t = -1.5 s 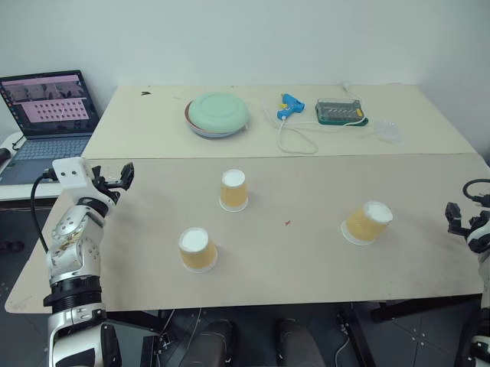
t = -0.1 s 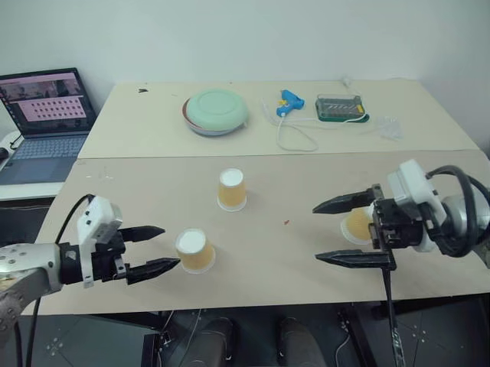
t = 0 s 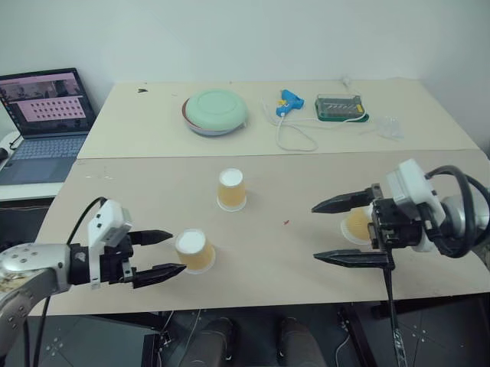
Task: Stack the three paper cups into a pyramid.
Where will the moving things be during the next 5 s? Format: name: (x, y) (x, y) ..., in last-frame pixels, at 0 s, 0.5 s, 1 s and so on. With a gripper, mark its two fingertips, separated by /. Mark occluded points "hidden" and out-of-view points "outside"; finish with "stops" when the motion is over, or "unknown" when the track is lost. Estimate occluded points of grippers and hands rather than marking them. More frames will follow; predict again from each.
yellow paper cup: (197, 251) (204, 245) (212, 240) (240, 228) (272, 225) (290, 225) stops
left gripper: (174, 236)/(187, 266) (186, 229)/(198, 256) (197, 222)/(209, 246) (229, 209)/(238, 232) (265, 206)/(274, 228) (285, 204)/(293, 231) (256, 195)/(270, 217) (220, 188)/(242, 203) (221, 177)/(245, 191) (234, 171)/(258, 186) (238, 167)/(261, 181)
right gripper: (311, 210)/(313, 255) (313, 205)/(312, 250) (314, 200)/(311, 245) (317, 194)/(309, 238) (320, 192)/(310, 237) (322, 190)/(311, 236) (319, 191)/(309, 236) (315, 192)/(305, 236) (316, 191)/(305, 235) (320, 188)/(307, 233) (323, 186)/(309, 230)

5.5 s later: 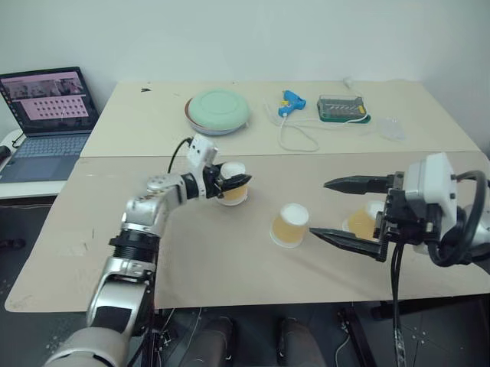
yellow paper cup: (233, 183) (233, 225) (250, 230) (253, 228) (254, 224) (253, 226) stops
yellow paper cup: (366, 222) (366, 222) (366, 222) (366, 222) (366, 222) (366, 222) (366, 222) (359, 219) (358, 215) (350, 207) (344, 201)
left gripper: (231, 164)/(252, 177) (239, 203)/(253, 226) (256, 209)/(270, 232) (259, 207)/(273, 231) (261, 204)/(274, 228) (263, 203)/(271, 231) (243, 188)/(247, 220) (234, 177)/(238, 213) (235, 177)/(240, 215) (233, 175)/(240, 211) (233, 175)/(239, 211)
right gripper: (323, 185)/(309, 229) (322, 187)/(307, 229) (325, 187)/(310, 230) (328, 187)/(312, 230) (329, 187)/(313, 230) (330, 187)/(314, 230) (343, 190)/(326, 229) (420, 233)/(394, 255) (372, 219)/(353, 238) (369, 206)/(348, 224) (363, 189)/(339, 204)

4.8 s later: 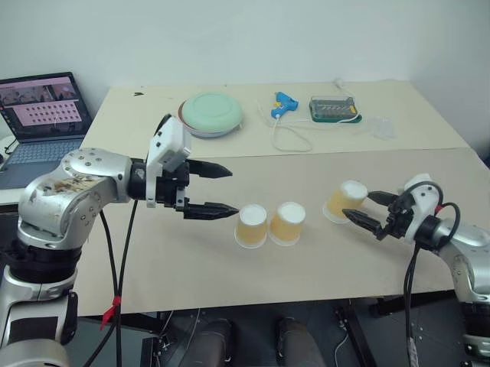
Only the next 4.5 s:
yellow paper cup: (345, 202) (344, 199) (340, 195) (315, 162) (297, 168) (280, 182) (266, 194) (268, 195) stops
left gripper: (233, 175)/(240, 211) (233, 175)/(239, 211) (232, 174)/(239, 211) (231, 178)/(238, 214) (231, 178)/(238, 214) (230, 177)/(237, 214) (227, 176)/(236, 212) (208, 169)/(223, 197) (189, 162)/(210, 183) (153, 157)/(183, 164)
right gripper: (366, 195)/(342, 210) (358, 180)/(333, 195) (355, 178)/(332, 191) (335, 132)/(313, 166) (311, 137)/(295, 172) (287, 153)/(276, 187) (267, 167)/(262, 200) (305, 144)/(292, 172) (344, 121)/(323, 145) (397, 130)/(365, 145)

